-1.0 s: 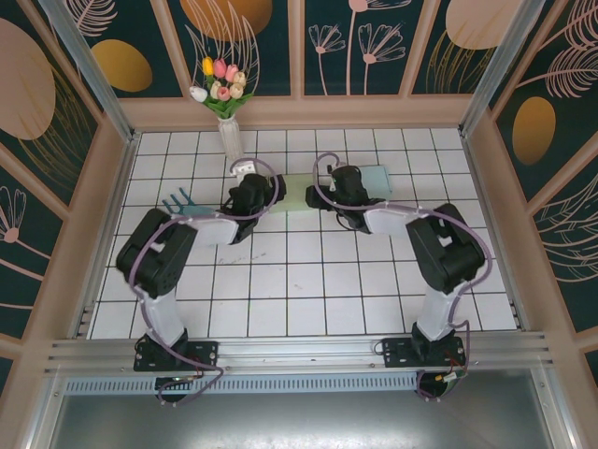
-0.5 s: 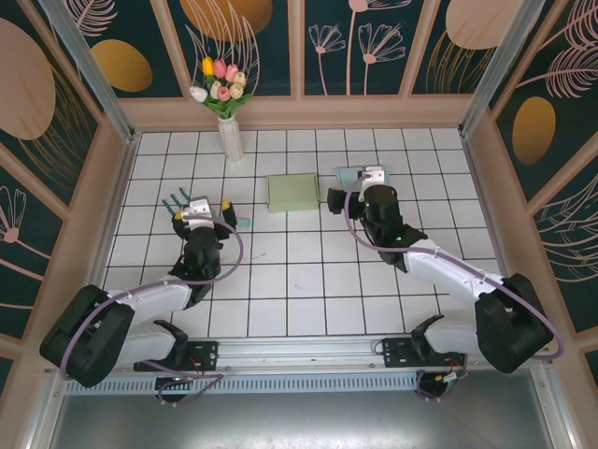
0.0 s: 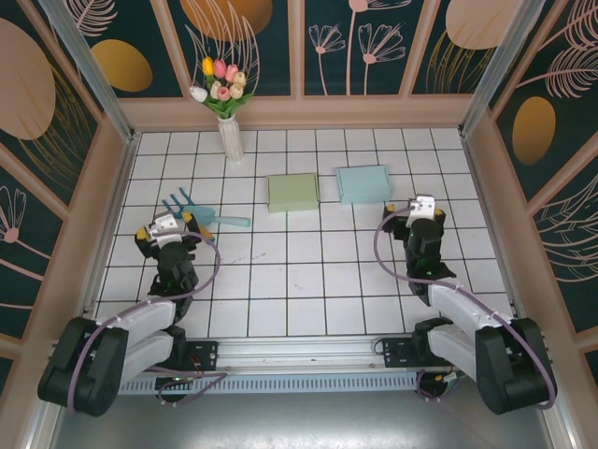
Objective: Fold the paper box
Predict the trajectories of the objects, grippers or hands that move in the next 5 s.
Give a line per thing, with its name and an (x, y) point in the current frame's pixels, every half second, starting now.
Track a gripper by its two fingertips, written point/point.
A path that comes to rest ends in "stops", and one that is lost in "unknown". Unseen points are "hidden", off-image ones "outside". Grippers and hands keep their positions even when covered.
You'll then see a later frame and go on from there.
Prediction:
robot's left gripper: (147, 227)/(181, 215) (146, 216)/(181, 206) (149, 211)/(182, 202) (150, 211)/(183, 202) (158, 206)/(191, 200) stops
robot's right gripper: (393, 206)/(428, 208) (414, 210)/(446, 218) (412, 203)/(443, 211) (405, 200)/(436, 205) stops

